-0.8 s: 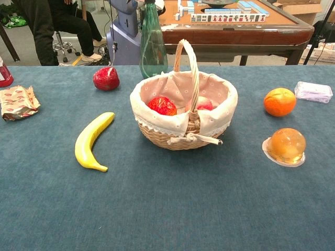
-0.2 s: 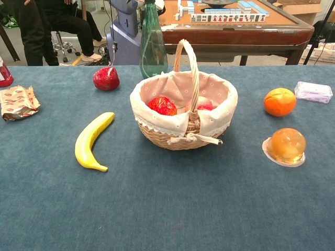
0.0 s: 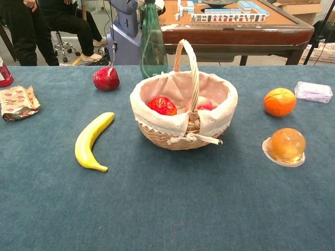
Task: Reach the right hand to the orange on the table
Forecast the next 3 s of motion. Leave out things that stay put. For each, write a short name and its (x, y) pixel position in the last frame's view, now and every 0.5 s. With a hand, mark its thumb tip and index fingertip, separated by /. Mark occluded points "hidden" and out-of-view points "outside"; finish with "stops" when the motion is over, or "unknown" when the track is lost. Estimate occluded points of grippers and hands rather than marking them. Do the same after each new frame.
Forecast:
orange: (280, 102) (280, 102) (280, 102) (276, 101) (255, 79) (227, 66) (192, 99)
white robot hand: outside (334, 90)/(312, 62) (307, 107)/(290, 78) (281, 111)/(267, 90) (257, 91)/(241, 67) (236, 73)/(215, 42) (227, 81)/(201, 37)

